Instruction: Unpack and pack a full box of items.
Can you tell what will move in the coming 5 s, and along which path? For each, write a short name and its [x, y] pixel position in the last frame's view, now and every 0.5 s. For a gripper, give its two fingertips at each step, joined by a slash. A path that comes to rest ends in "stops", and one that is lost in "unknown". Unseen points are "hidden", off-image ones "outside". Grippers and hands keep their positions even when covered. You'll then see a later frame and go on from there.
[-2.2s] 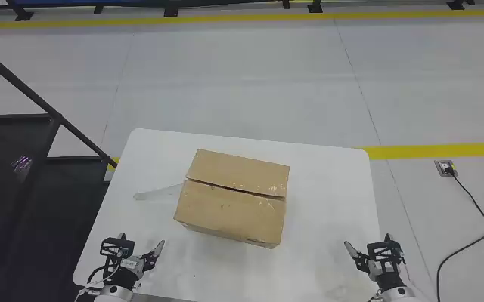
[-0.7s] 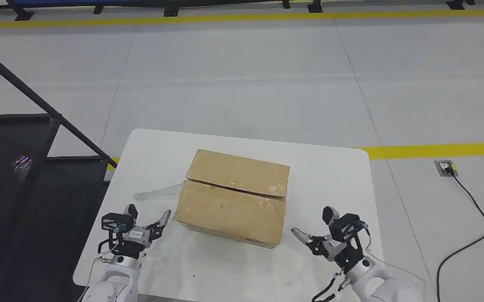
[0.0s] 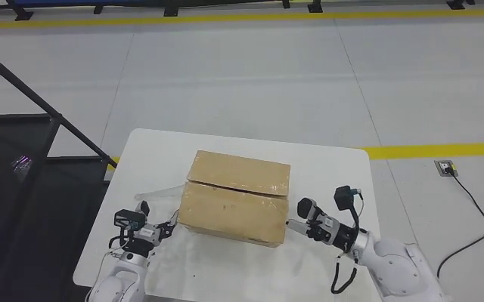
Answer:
cardboard box: [235, 199] [238, 199] [238, 204] [237, 210] [237, 210] [237, 210] [238, 206] [238, 202] stops
robot's left gripper: [142, 202]/[183, 212] [146, 205]/[188, 217] [134, 202]/[177, 211] [154, 216]/[191, 247] [161, 222]/[196, 255] [161, 222]/[196, 255] [161, 222]/[196, 255] [161, 222]/[196, 255] [161, 222]/[196, 255] [145, 219]/[185, 249] [116, 221]/[158, 245]
robot's right gripper: [287, 225]/[299, 203] [283, 219]/[291, 200] [300, 255]/[289, 218] outside/[280, 259] [285, 262]/[278, 227] [279, 212]/[278, 208] [277, 188]/[279, 191] [271, 148]/[285, 152] [265, 135]/[287, 140] [250, 148]/[263, 148] [218, 193]/[240, 190]

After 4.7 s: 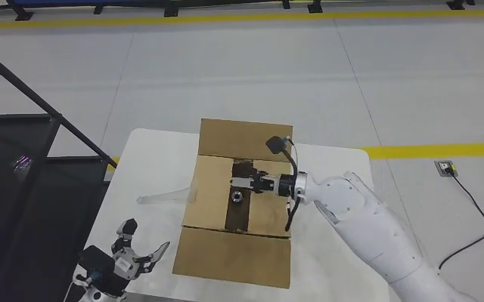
robot's left gripper: [128, 218]/[170, 245] [119, 224]/[159, 250] [134, 225]/[173, 257] [152, 207]/[193, 236] [147, 194]/[189, 212] [116, 203]/[157, 213] [118, 207]/[157, 216] [100, 201]/[146, 217] [166, 200]/[207, 241] [211, 193]/[242, 229] [234, 204]/[258, 226]
robot's right gripper: [232, 181]/[248, 176] [215, 188]/[238, 190] [210, 177]/[222, 185] [193, 175]/[204, 178] [177, 185]/[190, 185] [184, 202]/[191, 190] [207, 241]/[203, 205] [216, 240]/[212, 205] [270, 246]/[262, 201] [296, 254]/[286, 209] [297, 240]/[291, 196]

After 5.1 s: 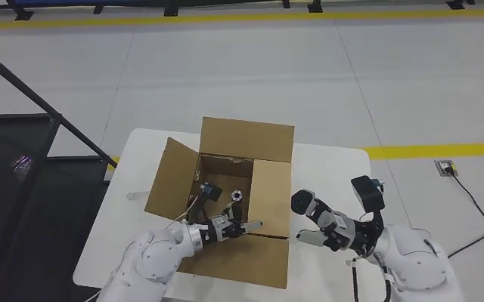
small spray can: hidden hidden hidden [257, 200] [257, 200] [257, 200] hidden hidden hidden hidden [315, 158]
robot's left gripper: [239, 207]/[262, 225] [252, 211]/[274, 220] [267, 204]/[288, 221] [299, 200]/[323, 218] [309, 208]/[336, 223] [283, 181]/[308, 206] [157, 172]/[169, 191] [130, 190]/[130, 207] stops
robot's right gripper: [300, 240]/[293, 196] [311, 243]/[303, 200] [322, 237]/[313, 194] [381, 225]/[368, 189] [381, 225]/[368, 189] [338, 199]/[358, 167] [253, 205]/[284, 164] [238, 217]/[266, 184] [248, 205]/[267, 187] [245, 192]/[253, 184] [330, 150]/[344, 146]

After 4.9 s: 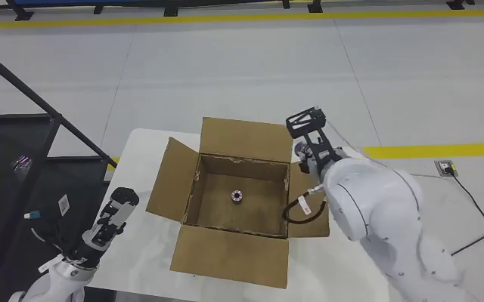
small spray can: [303, 151] [361, 188] [351, 207] [346, 211] [343, 214] [343, 214] hidden hidden hidden [343, 214] [343, 214]
robot's left gripper: [130, 190]/[130, 206] [130, 190]/[130, 206] [130, 190]/[130, 207] [130, 190]/[130, 206] [130, 190]/[130, 206] [130, 190]/[131, 206] [120, 198]/[119, 210] [116, 200]/[115, 212] stops
robot's right gripper: [303, 153]/[316, 147] [360, 186]/[373, 184] [348, 204]/[359, 202] [338, 207]/[356, 204] [334, 208]/[357, 205] [341, 177]/[386, 173] [244, 194]/[280, 160] [222, 208]/[252, 179] [221, 209]/[250, 186] [226, 195]/[232, 191] [209, 191]/[216, 186]

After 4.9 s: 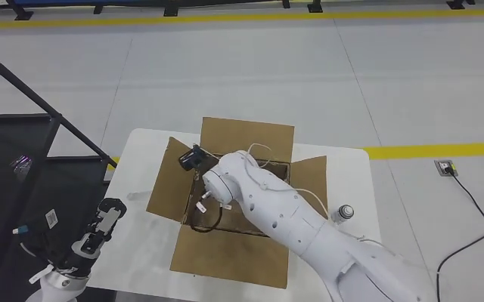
cardboard box: [237, 200] [237, 200] [237, 200] [237, 200] [237, 200] [237, 200] [237, 200] [233, 199] [225, 198] stops
cylindrical metal part: hidden hidden [341, 213] [346, 247] [339, 247] stops
robot's right gripper: [209, 190]/[215, 185] [264, 184]/[273, 179] [354, 211]/[364, 210] [341, 247]/[350, 247] [335, 245]/[343, 245] [321, 245]/[350, 245] [337, 219]/[388, 223] [297, 193]/[339, 188] [274, 193]/[312, 185] [309, 212]/[360, 202] [319, 250]/[366, 250]

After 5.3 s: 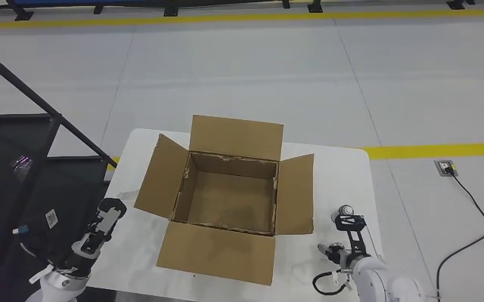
cylindrical metal part: [336, 249] [336, 248] [336, 246] [328, 209] hidden hidden hidden hidden [232, 199] stops
robot's left gripper: [116, 200]/[115, 212] [116, 200]/[115, 212] [116, 200]/[115, 212] [116, 200]/[115, 212] [96, 205]/[91, 213] [90, 208]/[84, 215] stops
robot's right gripper: [316, 247]/[361, 249] [320, 248]/[352, 251] [331, 244]/[342, 245] [342, 206]/[357, 205] [241, 177]/[251, 168] [226, 201]/[234, 194] [212, 206]/[237, 184] [199, 197]/[234, 171] [328, 194]/[388, 189] [323, 212]/[366, 213] [327, 211]/[346, 212]

